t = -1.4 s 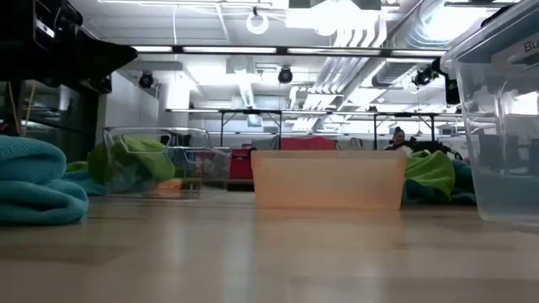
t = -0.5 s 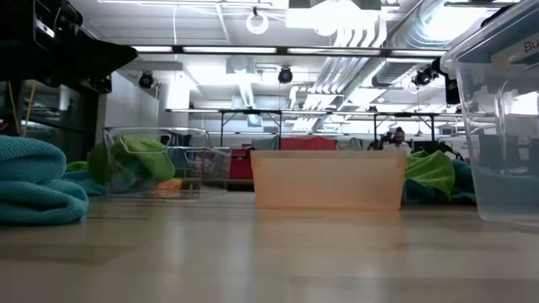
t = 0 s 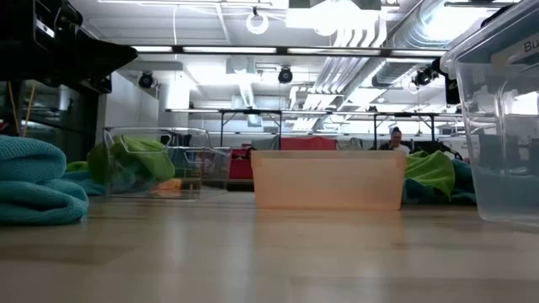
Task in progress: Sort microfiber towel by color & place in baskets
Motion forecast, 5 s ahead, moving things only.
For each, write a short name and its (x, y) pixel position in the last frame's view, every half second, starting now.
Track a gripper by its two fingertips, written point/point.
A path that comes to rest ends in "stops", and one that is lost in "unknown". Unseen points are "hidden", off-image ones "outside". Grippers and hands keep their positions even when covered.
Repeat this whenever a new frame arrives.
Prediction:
green microfiber towel: (126, 162) (126, 162) (126, 162) (126, 162) (126, 162) (126, 162) (126, 162) (126, 162) (126, 162) (128, 126) (158, 119)
robot's left gripper: (138, 55)/(138, 55) (138, 55)/(138, 55) (138, 55)/(138, 55) (136, 19)/(136, 19) (181, 29)/(181, 29) (125, 110)/(126, 110) (98, 115)/(103, 112) (108, 130)/(95, 134) (122, 138)/(113, 143) (149, 75)/(149, 75) outside

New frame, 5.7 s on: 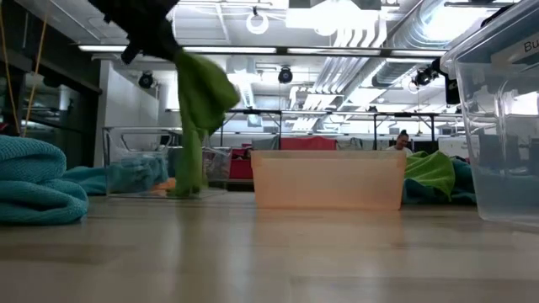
green microfiber towel: (200, 109) (171, 163) (174, 176) stops
green microfiber towel: (426, 173) (426, 173) (426, 173) (426, 173) (426, 172) (426, 170) (409, 157) (321, 107) (260, 79) (240, 81) (219, 84)
robot's left gripper: (188, 66)/(188, 66) (184, 67)/(188, 60) outside outside outside outside outside outside outside outside outside
robot's right gripper: (434, 65)/(434, 65) (434, 65)/(434, 65) (431, 60)/(431, 60) (415, 6)/(415, 6) (454, 107)/(470, 113) (417, 144)/(442, 157) (390, 107)/(392, 108) (338, 26)/(338, 26) outside (207, 48)/(207, 48) (225, 3)/(225, 3)

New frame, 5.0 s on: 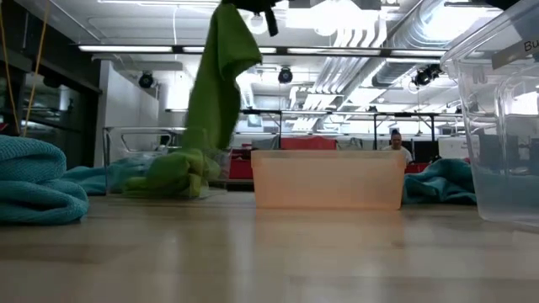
green microfiber towel: (219, 84) (169, 93) (157, 136) stops
teal microfiber towel: (34, 182) (34, 182) (34, 182) (34, 182) (34, 182) (34, 182) (35, 182) (36, 182) (40, 178) (51, 167) (61, 155)
robot's left gripper: outside outside outside outside (114, 29)/(118, 6) outside/(5, 19) outside outside outside outside outside
robot's right gripper: (225, 3)/(225, 3) (176, 29)/(176, 29) (183, 98)/(192, 108) (220, 60)/(231, 78) (310, 79)/(313, 94) (361, 92)/(371, 110) (373, 76)/(378, 106) (358, 52)/(368, 90) (353, 55)/(366, 91) (346, 51)/(356, 86) (336, 34)/(345, 73)

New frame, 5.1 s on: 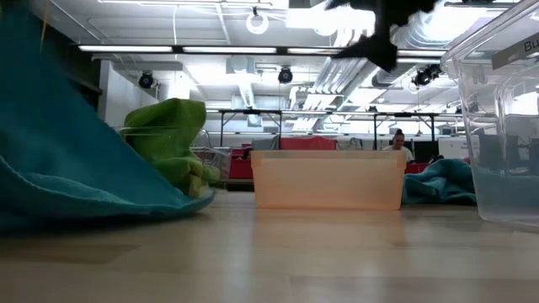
green microfiber towel: (174, 178) (174, 178) (174, 178) (174, 178) (174, 178) (174, 178) (174, 179) (175, 180) (177, 182) (182, 182) (194, 180)
green microfiber towel: (160, 138) (160, 138) (160, 138) (160, 138) (160, 138) (161, 141) (163, 150) (163, 156) (164, 164) (168, 166) (179, 157)
green microfiber towel: hidden hidden hidden hidden (197, 19) (191, 57) (173, 112) (181, 136) (185, 153) (191, 157) (200, 144)
teal microfiber towel: (63, 153) (81, 161) (93, 173) (93, 178) (94, 184) (94, 185) (94, 185) (94, 185) (94, 185) (94, 187) (93, 191)
clear plastic basket: (157, 162) (157, 162) (157, 162) (157, 162) (157, 162) (157, 162) (157, 162) (157, 163) (159, 163) (169, 164) (188, 165)
robot's left gripper: outside outside outside outside outside (181, 10)/(181, 10) (174, 86)/(174, 86) (173, 129)/(173, 129) (164, 187)/(164, 187) (186, 165)/(186, 165) (192, 122)/(195, 117)
robot's right gripper: (324, 10)/(331, 54) outside outside outside outside outside outside outside outside outside outside

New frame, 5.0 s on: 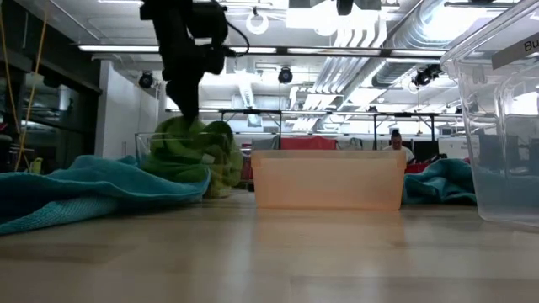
teal microfiber towel: (451, 184) (451, 184) (451, 184) (451, 184) (451, 185) (414, 112) (389, 103) (369, 114) (349, 126) (333, 153) (327, 169)
robot's left gripper: (192, 122)/(195, 117) (205, 67)/(210, 55) (220, 19)/outside outside outside outside outside outside outside outside outside
robot's right gripper: outside outside (437, 99)/(466, 105) (437, 156)/(466, 157) (444, 171)/(459, 169) (417, 66)/(418, 66) outside (337, 68)/(337, 68) (362, 72)/(362, 72) (308, 101)/(308, 101) (338, 148)/(339, 148)

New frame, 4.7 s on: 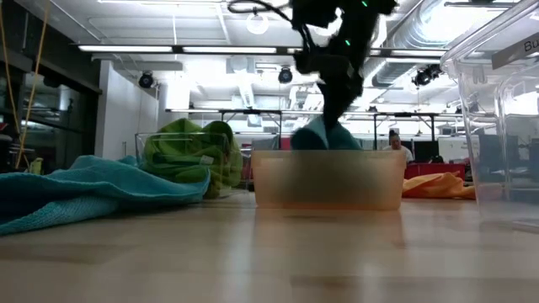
teal microfiber towel: (93, 191) (93, 191) (93, 191) (93, 191) (93, 192) (156, 145) (262, 65) (347, 11) (338, 104) (336, 154) (338, 154)
teal microfiber towel: (327, 166) (327, 172) (327, 173) (327, 173) (327, 173) (327, 173) (327, 173) (327, 173) (323, 177) (321, 185) (323, 187)
robot's left gripper: outside outside outside (30, 79)/(3, 47) (96, 153)/(60, 164) (82, 209)/(46, 217) (192, 49)/(192, 48) outside (316, 119)/(317, 119) (290, 171)/(297, 165) (281, 68)/(289, 45)
robot's right gripper: (328, 130)/(328, 130) (335, 136)/(338, 138) (325, 59)/(332, 75) (375, 59)/(383, 75) (371, 25)/(385, 50) (372, 22)/(386, 50) outside outside outside outside outside

